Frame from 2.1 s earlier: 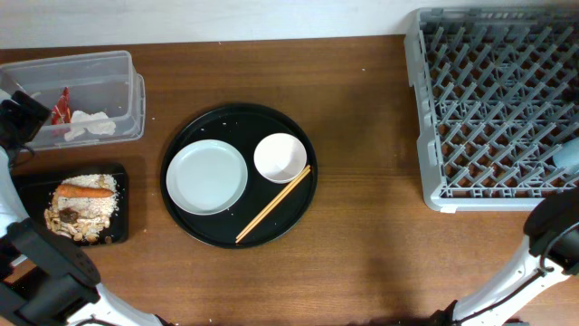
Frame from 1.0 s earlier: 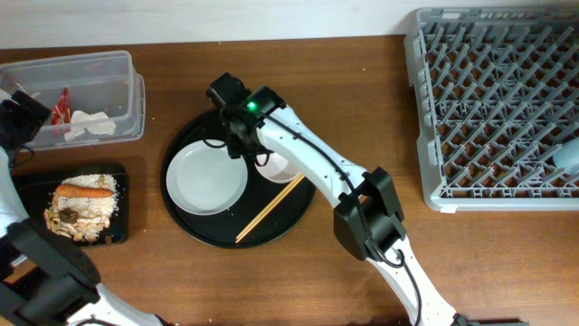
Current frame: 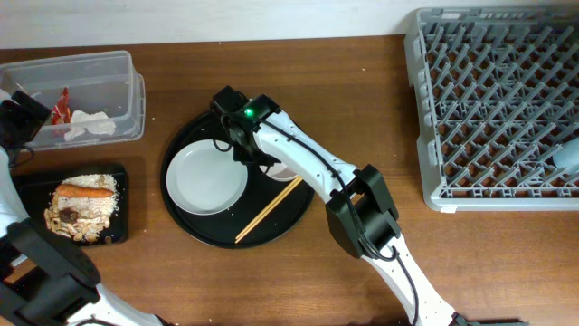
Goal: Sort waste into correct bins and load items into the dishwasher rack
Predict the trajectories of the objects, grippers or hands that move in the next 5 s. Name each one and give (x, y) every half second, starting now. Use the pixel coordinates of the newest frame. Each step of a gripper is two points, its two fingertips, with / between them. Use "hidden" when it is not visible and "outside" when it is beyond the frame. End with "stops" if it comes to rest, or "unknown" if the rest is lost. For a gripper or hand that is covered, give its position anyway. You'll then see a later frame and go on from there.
small pale pink bowl: (280, 157) (296, 137) (394, 74) (430, 58) (446, 56) (485, 56) (542, 74) (539, 78) (552, 88) (560, 109) (560, 109)
robot's right gripper: (257, 155)/(263, 155) (269, 135)/(269, 135) (369, 58)/(369, 58) (467, 48)/(467, 48) (448, 51)/(448, 51) (491, 50)/(491, 50) (544, 63)/(544, 63) (537, 71)/(537, 71) (553, 86)/(553, 89) outside (426, 80)/(464, 101)

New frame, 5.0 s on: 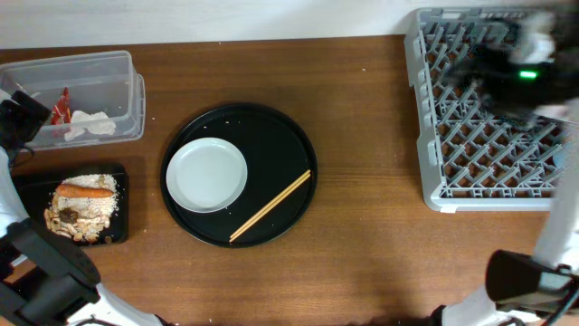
wooden chopstick: (270, 204) (270, 204) (270, 204) (270, 204) (270, 204) (270, 204) (270, 204) (270, 204) (264, 197) (258, 191) (263, 197)
robot's right gripper: (426, 80)/(464, 101) (264, 130)/(303, 146) (250, 170)/(284, 191) (251, 172)/(283, 194) (253, 161)/(287, 183) (256, 158)/(287, 182) (256, 160)/(287, 183) (256, 162)/(287, 184) (258, 162)/(288, 185) (257, 162)/(287, 185) (271, 172)/(279, 179)

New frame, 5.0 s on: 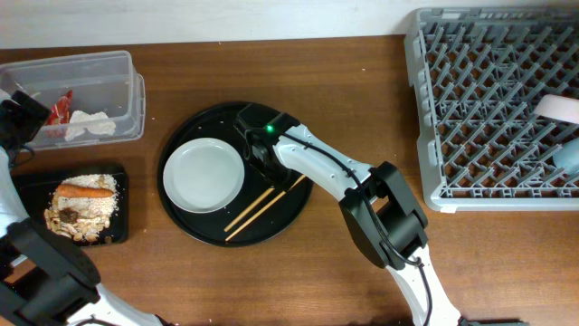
wooden chopstick: (263, 197) (261, 196) (268, 185) (325, 131) (443, 97) (442, 110) (440, 123) (440, 128) stops
robot's right gripper: (271, 172)/(279, 179) (272, 173)/(276, 177) (275, 174)/(275, 175) (341, 93)/(341, 93) (473, 66)/(473, 66) (469, 71)/(470, 71) (440, 76)/(464, 76) (368, 77)/(401, 95) (266, 121)/(306, 131) (250, 174)/(282, 196) (251, 176)/(277, 196)

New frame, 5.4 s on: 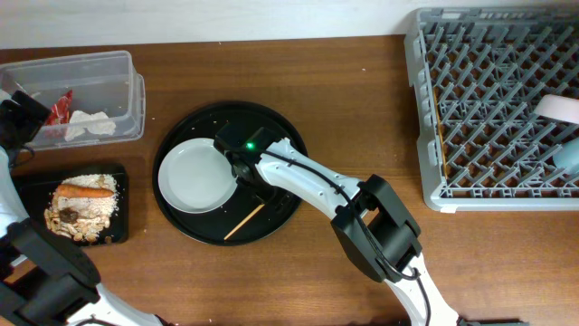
wooden chopstick: (262, 204) (263, 204) (264, 205) (265, 206) (305, 161) (421, 85) (460, 84) (445, 106) (442, 127) stops
robot's right gripper: (256, 182)/(277, 198) (259, 185)/(277, 199) (262, 190)/(275, 199) (269, 194)/(271, 195) (293, 144)/(294, 145) (451, 70)/(451, 70) (459, 69)/(460, 69) (440, 91)/(441, 91) (409, 82)/(447, 89) (285, 92)/(311, 96) (198, 139)/(241, 136)

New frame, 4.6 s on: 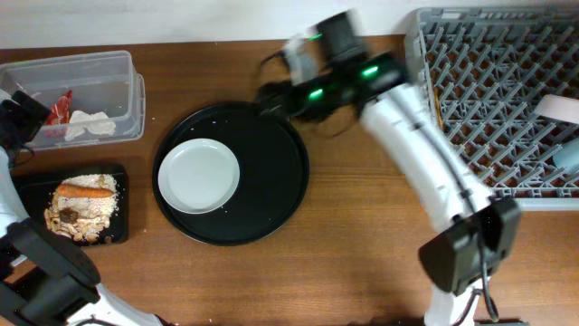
pale grey plate: (198, 176) (198, 176) (198, 176) (198, 176) (199, 176) (210, 158) (286, 113) (435, 71) (519, 51) (518, 61) (526, 62)
robot's right gripper: (249, 114)/(282, 111) (200, 147)/(240, 149) (223, 169)/(246, 173) (228, 177)/(243, 180) (232, 181)/(240, 183) (243, 171)/(243, 171) (317, 77)/(318, 77) (541, 47)/(542, 48) (560, 55)/(560, 55) (543, 52)/(558, 52) (510, 39)/(513, 39)

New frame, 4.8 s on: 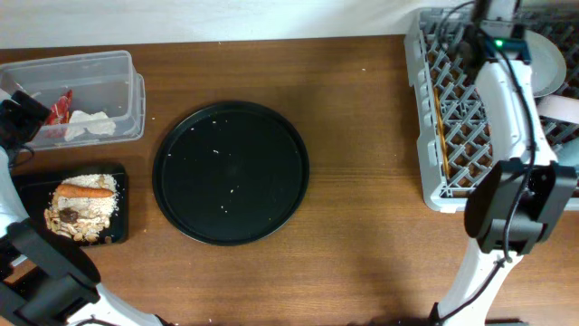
pale grey plate: (530, 63) (521, 62) (518, 62) (516, 62) (519, 61) (524, 59) stops
robot's right gripper: (493, 37)/(516, 37) (539, 41)/(539, 41) (500, 60)/(500, 60) (492, 62)/(492, 62) (485, 68)/(485, 68) (479, 73)/(479, 73) (479, 75)/(479, 75) (475, 77)/(475, 77) (475, 73)/(476, 73) (472, 70)/(472, 70) (478, 76)/(479, 76)

